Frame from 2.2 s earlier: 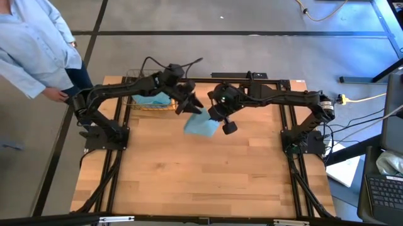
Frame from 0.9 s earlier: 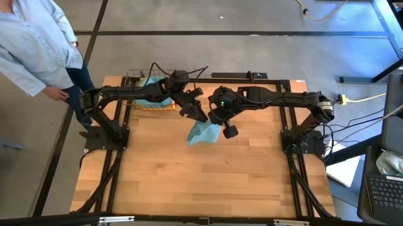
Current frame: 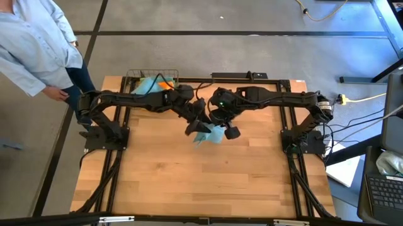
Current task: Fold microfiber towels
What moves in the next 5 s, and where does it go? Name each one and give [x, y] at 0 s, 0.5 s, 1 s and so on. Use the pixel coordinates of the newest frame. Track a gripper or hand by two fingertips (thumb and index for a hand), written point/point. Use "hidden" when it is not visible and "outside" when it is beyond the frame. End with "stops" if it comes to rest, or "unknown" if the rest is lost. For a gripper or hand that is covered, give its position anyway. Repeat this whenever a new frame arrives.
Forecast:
light blue microfiber towel: [210, 132] [213, 130] [212, 127] [213, 129] [212, 126] [211, 123] [191, 106] [167, 85] [158, 88] [157, 89] [156, 90]
hand on the left: [63, 90]/[69, 95] [62, 90]/[68, 95] [62, 90]/[67, 95] [62, 89]/[67, 94] [61, 89]/[67, 93] [62, 89]/[67, 93] [62, 88]/[68, 93] [62, 88]/[68, 92] [63, 88]/[69, 93] [70, 86]/[75, 89] [78, 82]/[82, 85]
robot's left gripper: [212, 126]/[210, 133] [214, 123]/[213, 132] [210, 121]/[210, 128] [212, 120]/[212, 126] [212, 118]/[213, 122] [212, 120]/[212, 120] [186, 92]/[186, 92] [157, 75]/[157, 75] [146, 84]/[146, 84] [143, 87]/[143, 87] [140, 84]/[143, 86]
robot's right gripper: [212, 126]/[212, 126] [215, 123]/[214, 123] [213, 121]/[213, 121] [214, 122]/[214, 122] [215, 121]/[214, 121] [213, 117]/[213, 116] [218, 102]/[218, 96] [219, 100]/[220, 94] [220, 100]/[221, 95] [220, 100]/[221, 95] [220, 105]/[220, 100]

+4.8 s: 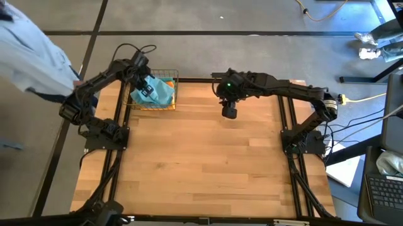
robot's left gripper: [142, 86]/[143, 86] [137, 86]/[141, 91] [135, 85]/[139, 90] [135, 86]/[138, 90] [142, 79]/[146, 83] [163, 84]/[166, 87] [166, 99]/[166, 99] [158, 108]/[158, 108] [158, 114]/[158, 114] [159, 117]/[159, 117] [159, 118]/[159, 118]
robot's right gripper: [220, 103]/[221, 97] [219, 109]/[219, 104] [218, 114]/[218, 109] [213, 114]/[213, 109] [211, 117]/[211, 112] [216, 107]/[217, 103] [240, 112]/[240, 112] [254, 111]/[254, 110] [258, 117]/[258, 116] [261, 113]/[261, 113] [255, 115]/[255, 115]

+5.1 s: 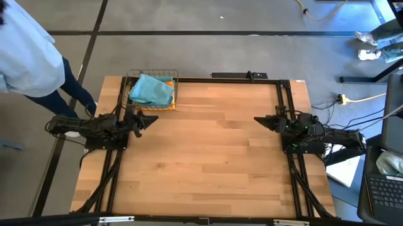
hand on the right: outside outside outside outside outside outside outside outside outside [38, 19]/[45, 24] [38, 12]/[43, 16]
robot's right gripper: [254, 117]/[254, 117] [252, 126]/[252, 126] stops

